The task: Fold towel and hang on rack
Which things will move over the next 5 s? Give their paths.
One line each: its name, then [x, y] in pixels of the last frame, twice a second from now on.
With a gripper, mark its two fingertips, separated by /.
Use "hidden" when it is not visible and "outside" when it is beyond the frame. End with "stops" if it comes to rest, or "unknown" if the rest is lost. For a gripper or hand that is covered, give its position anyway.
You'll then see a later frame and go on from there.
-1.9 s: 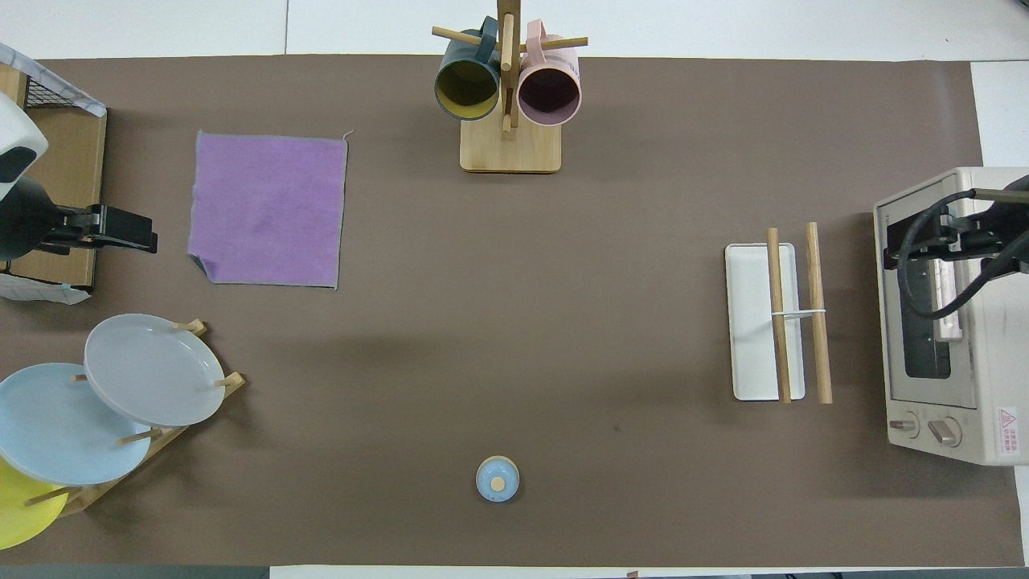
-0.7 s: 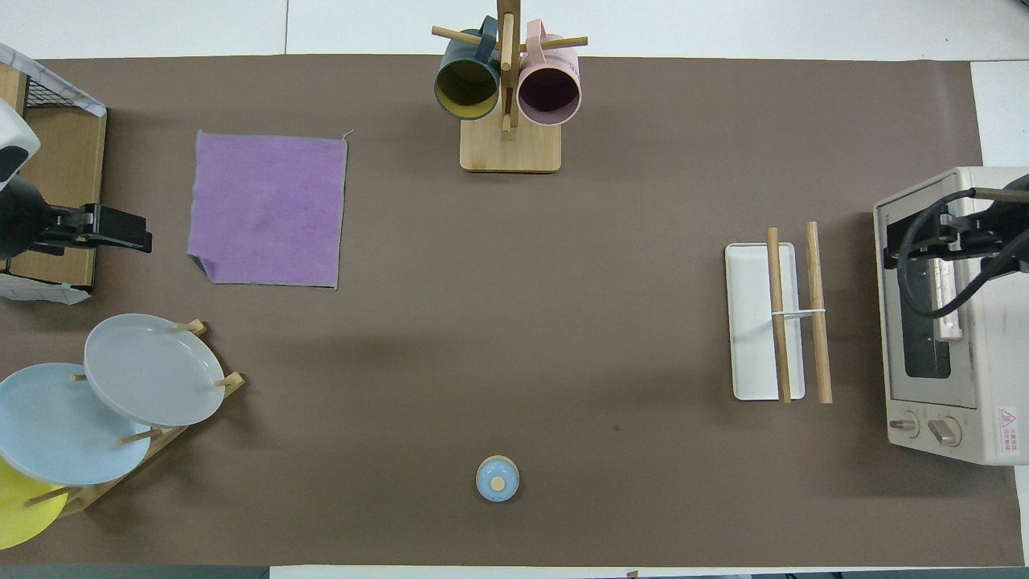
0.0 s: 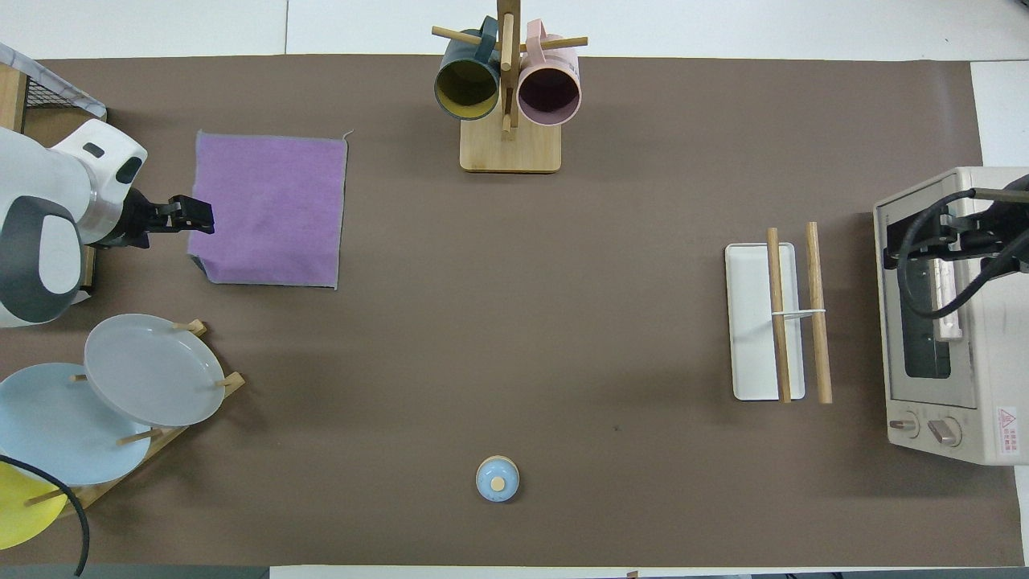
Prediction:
purple and grey towel: [268, 209] [268, 209] [268, 209] [268, 209] [268, 209] [268, 209] [268, 209] [268, 209] [291, 209] [306, 216] [317, 220]
robot's left gripper: [205, 225]/[144, 238] [216, 235]/[163, 249] [213, 248]/[173, 260] [208, 254]/[173, 266] [208, 261]/[179, 271] [199, 260]/[186, 264] [193, 262]/[192, 262] [191, 257]/[190, 257] [277, 237]/[275, 236] [329, 275]/[328, 275] [339, 277]/[305, 265]

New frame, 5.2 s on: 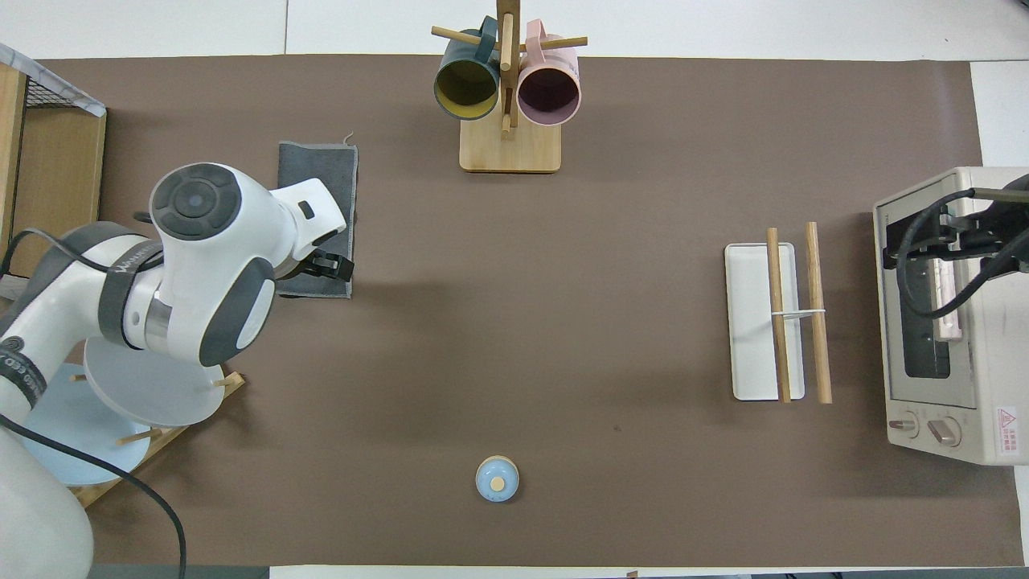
purple and grey towel: [317, 220] [317, 220] [317, 220] [317, 220] [317, 220] [318, 221] [318, 235] [328, 248] [404, 254] [477, 249] [513, 263]
robot's left gripper: [334, 269]/[277, 255] [292, 247]/[237, 245] [311, 250]/[263, 251] [311, 253]/[273, 253] [305, 254]/[282, 254] [294, 255]/[293, 255] [287, 235]/[286, 236] [315, 232]/[314, 232] [392, 238]/[391, 239] [463, 225]/[463, 227] [508, 240]/[509, 242]
robot's right gripper: [984, 268]/[892, 258] [984, 268]/[892, 258] [984, 268]/[892, 258] [984, 268]/[892, 258] [974, 268]/[882, 260] [963, 276]/[873, 269] [937, 280]/[852, 271] [829, 293]/[771, 238] [719, 285]/[699, 202] [571, 309]/[558, 232] [559, 313]/[547, 236]

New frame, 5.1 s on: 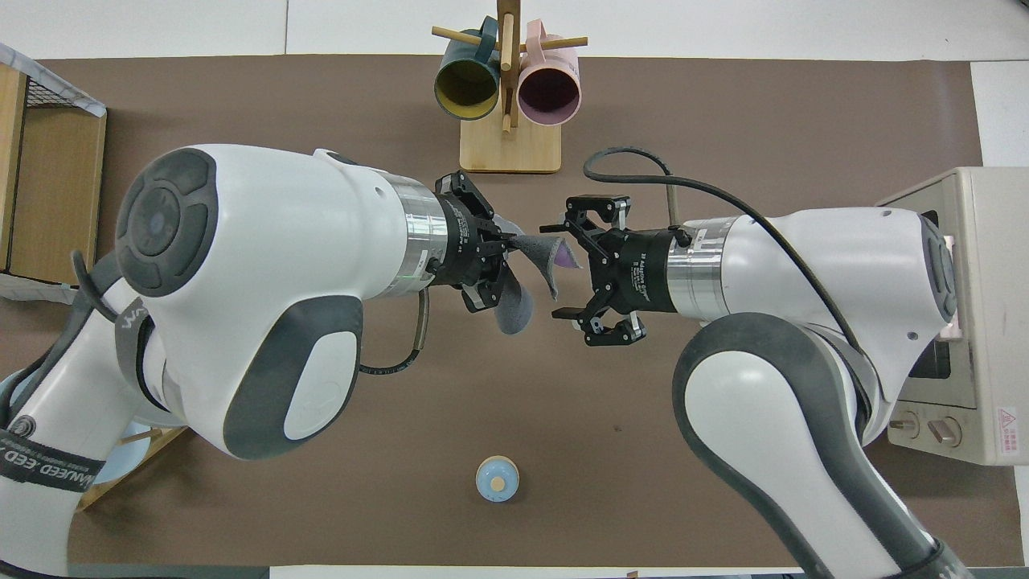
purple and grey towel: [519, 265] [514, 263] [523, 261] [564, 262] [636, 273] [707, 284] [770, 291] [794, 291] [802, 296] stops
robot's left gripper: [508, 240]/[508, 241] [507, 239]/[508, 240] [509, 240]/[510, 243] [507, 219]/[520, 274] [436, 184]/[437, 264] [327, 175]/[298, 244] [267, 189]/[210, 234] [179, 223]/[103, 237] [159, 275]/[77, 278] [168, 284]/[84, 285] [165, 270]/[81, 271]
robot's right gripper: [558, 310]/[546, 233] [548, 273]/[541, 233] [562, 236]/[561, 234] [559, 238]/[559, 236] [616, 258]/[615, 257] [728, 266]/[727, 265] [810, 279]/[809, 279] [878, 285]/[877, 285] [874, 306]/[872, 306] [867, 316]/[865, 316] [868, 316]/[866, 316]

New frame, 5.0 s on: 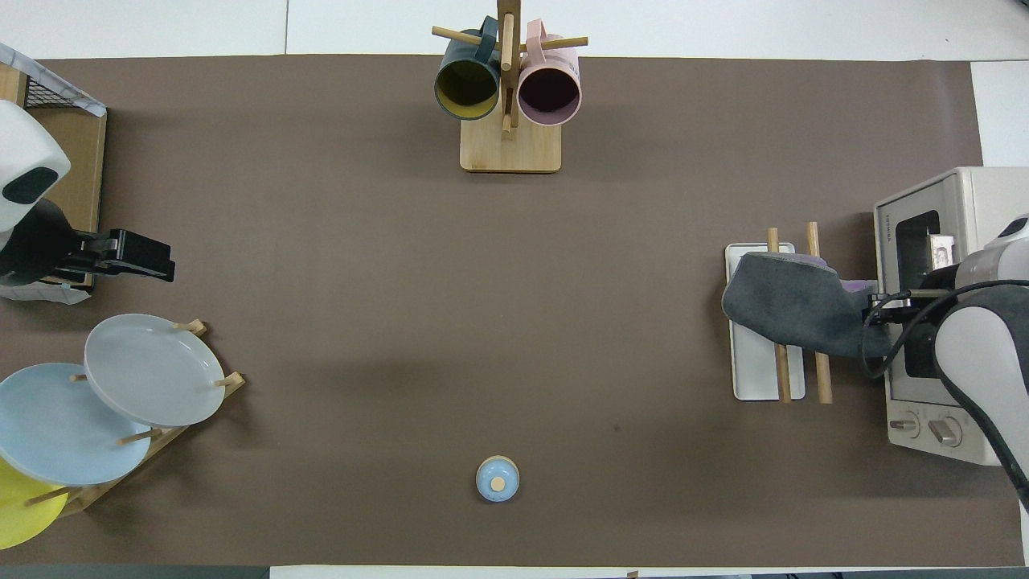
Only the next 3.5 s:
robot's right gripper: [867, 316]/[866, 316] [876, 314]/[841, 314] [935, 279]/[864, 287] [1004, 276]/[919, 287] [991, 276]/[903, 286] [1004, 267]/[913, 278] [1003, 260]/[912, 271] [1001, 252]/[910, 262]

